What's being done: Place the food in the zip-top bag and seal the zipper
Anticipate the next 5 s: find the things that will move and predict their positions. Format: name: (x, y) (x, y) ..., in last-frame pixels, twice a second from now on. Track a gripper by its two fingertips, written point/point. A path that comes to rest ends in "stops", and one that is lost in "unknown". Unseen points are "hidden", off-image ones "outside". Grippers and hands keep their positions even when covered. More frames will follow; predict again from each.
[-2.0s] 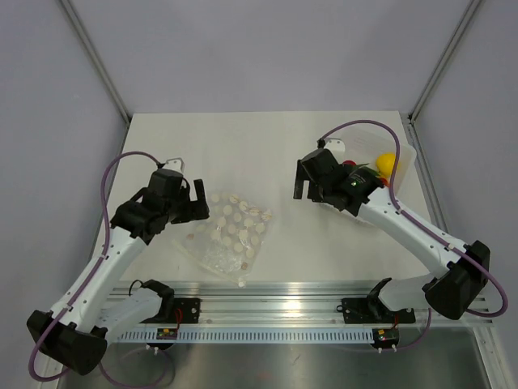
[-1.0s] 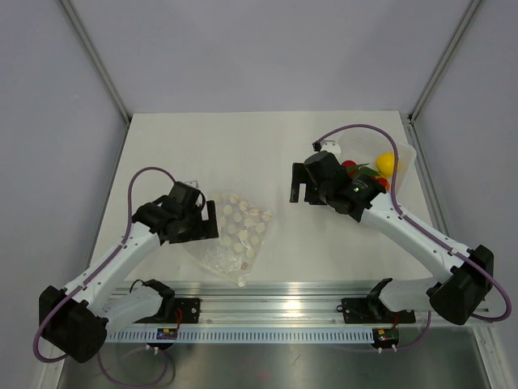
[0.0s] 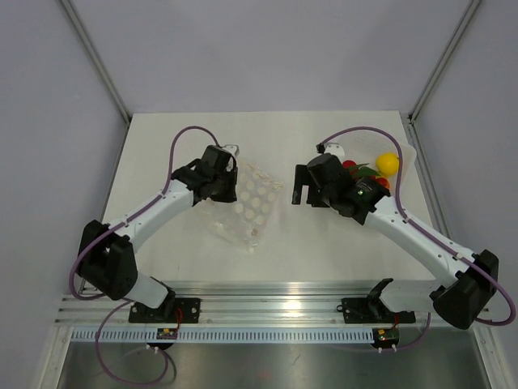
clear dotted zip-top bag: (240, 202) (252, 194) (256, 194) (256, 194) (261, 190) (256, 182) (254, 178) (255, 178) (258, 179) (263, 181) (259, 181)
robot's left gripper: (236, 198)/(236, 198) (228, 180)/(254, 184) (214, 219)/(235, 211) (229, 218)/(246, 207) (242, 208)/(242, 208) (247, 183)/(247, 183) (247, 188)/(247, 188) (248, 189)/(248, 189) (249, 188)/(249, 188) (232, 183)/(245, 179) (225, 189)/(242, 183)
robot's right gripper: (295, 195)/(324, 196) (299, 195)/(328, 197) (298, 196)/(327, 198) (299, 196)/(327, 197) (299, 195)/(328, 197) (274, 211)/(302, 203) (258, 207)/(279, 198) (251, 206)/(265, 200) (256, 203)/(256, 203) (258, 193)/(258, 193) (254, 190)/(254, 190)

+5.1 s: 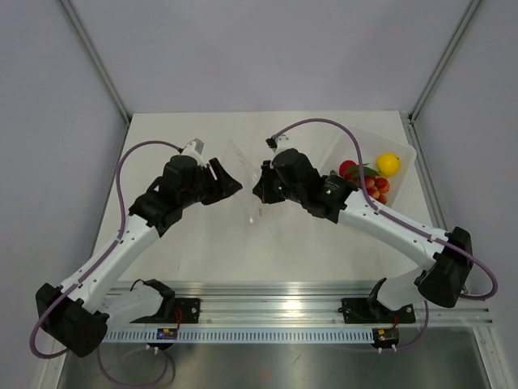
clear dotted zip-top bag: (257, 182) (256, 182) (249, 182) (250, 188) (244, 191) stops
robot's left gripper: (227, 190)/(241, 185) (231, 185)/(231, 185) (231, 167)/(231, 167) (243, 181)/(243, 181) (246, 183)/(246, 183) (247, 184)/(247, 184) (248, 185)/(248, 185) (248, 185)/(248, 185) (249, 185)/(249, 185) stops
robot's right gripper: (255, 190)/(255, 190) (267, 188)/(267, 188) (264, 190)/(264, 190) (285, 188)/(301, 190) (330, 170)/(347, 172) (334, 179)/(352, 177) (333, 180)/(350, 176) (347, 180)/(347, 180) (344, 176)/(356, 174) (344, 177)/(357, 175) (345, 172)/(358, 169)

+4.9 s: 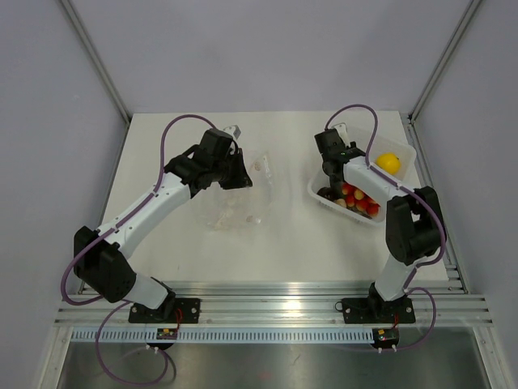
clear dotted zip-top bag: (242, 194) (242, 195) (248, 195) (259, 187) (261, 187) (262, 187) (264, 189) (264, 193) (264, 195) (277, 200) (281, 199)
red lychee bunch with leaves: (361, 192) (361, 192) (360, 182) (356, 163) (321, 154) (298, 159) (291, 170) (288, 187) (278, 193) (282, 205) (282, 207)
robot's left gripper: (252, 183)/(252, 183) (252, 185)/(252, 185) (259, 186)/(259, 186) (267, 176)/(267, 176) (270, 175)/(270, 175) (272, 174)/(272, 174) (273, 173)/(273, 173) (280, 168)/(280, 168) (285, 167)/(285, 167) (286, 166)/(286, 166) (289, 166)/(289, 166)
robot's right gripper: (345, 173)/(358, 170) (353, 168)/(355, 168) (363, 157)/(363, 157) (367, 131)/(367, 131) (333, 122)/(333, 122) (314, 131)/(314, 131) (308, 137)/(308, 137) (303, 162)/(303, 162) (293, 167)/(293, 167) (296, 179)/(296, 179) (299, 178)/(299, 178)

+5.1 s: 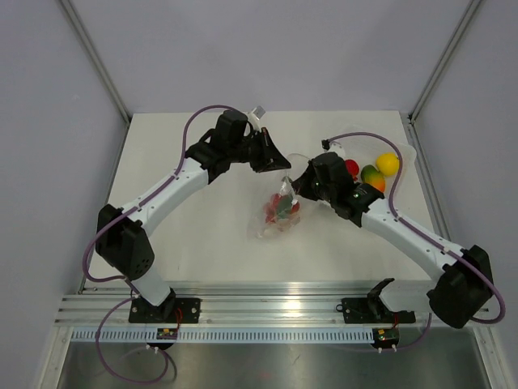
clear dotted zip-top bag: (282, 199) (285, 193) (282, 185) (277, 182) (270, 178) (269, 179) (269, 179) (270, 180) stops
red lychee bunch with leaves: (282, 207) (280, 206) (278, 196) (273, 193) (260, 188) (259, 189) (259, 190) stops
round red fruit: (349, 169) (349, 169) (349, 170) (349, 170) (349, 170) (350, 170) (357, 163) (341, 153) (298, 161) (279, 180) (278, 182)
robot's left gripper: (290, 165)/(290, 165) (285, 163)/(285, 163) (269, 161)/(269, 161) (263, 156)/(263, 156) (260, 152)/(260, 152) (261, 155)/(261, 155) (264, 161)/(264, 161) (265, 160)/(265, 160) (265, 160)/(265, 160) (266, 161)/(266, 161) (265, 165)/(265, 165)
robot's right gripper: (295, 185)/(295, 185) (302, 162)/(321, 167) (342, 159)/(363, 167) (341, 166)/(362, 174) (338, 168)/(359, 175) (343, 165)/(357, 170) (353, 159)/(368, 165) (349, 144)/(366, 151) (285, 159)/(302, 161) (278, 159)/(302, 160) (349, 160)/(370, 168)

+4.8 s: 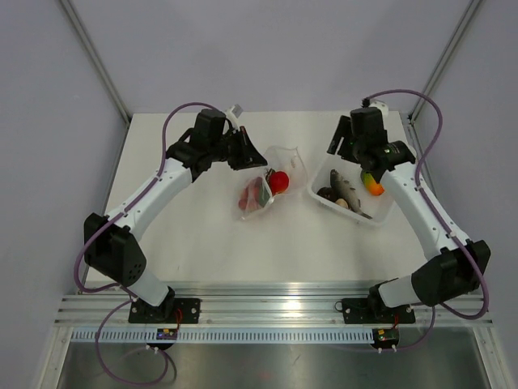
cream garlic bulb: (342, 203) (342, 203) (340, 203) (347, 206) (350, 206) (353, 200) hidden (286, 190) stops
robot's right gripper: (331, 146)/(353, 153) (342, 180)/(364, 185) (334, 192)/(353, 197) (340, 205)/(356, 209) (341, 211)/(355, 215) (350, 194)/(361, 198) (324, 162)/(336, 165) (272, 178)/(296, 178) (329, 170)/(348, 176) (323, 189)/(342, 197) (319, 193)/(335, 200)

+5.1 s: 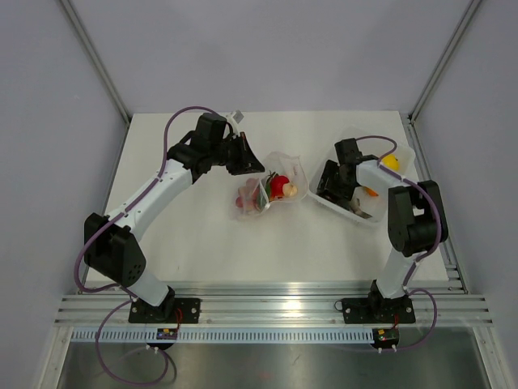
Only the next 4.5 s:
dark purple fruit: (326, 194) (341, 181) (302, 176) (265, 195) (253, 203) stops
orange-green mango: (371, 181) (371, 181) (371, 181) hidden (371, 181) (370, 181) (367, 177) (351, 163) (305, 171) (275, 192)
robot's right gripper: (319, 193)/(336, 199) (334, 173)/(351, 180) (289, 162)/(308, 164) (284, 166)/(309, 167) (363, 168)/(385, 178) (360, 174)/(385, 175) (356, 180)/(376, 180) (354, 147)/(376, 152) (288, 162)/(308, 161) (260, 182)/(285, 178)

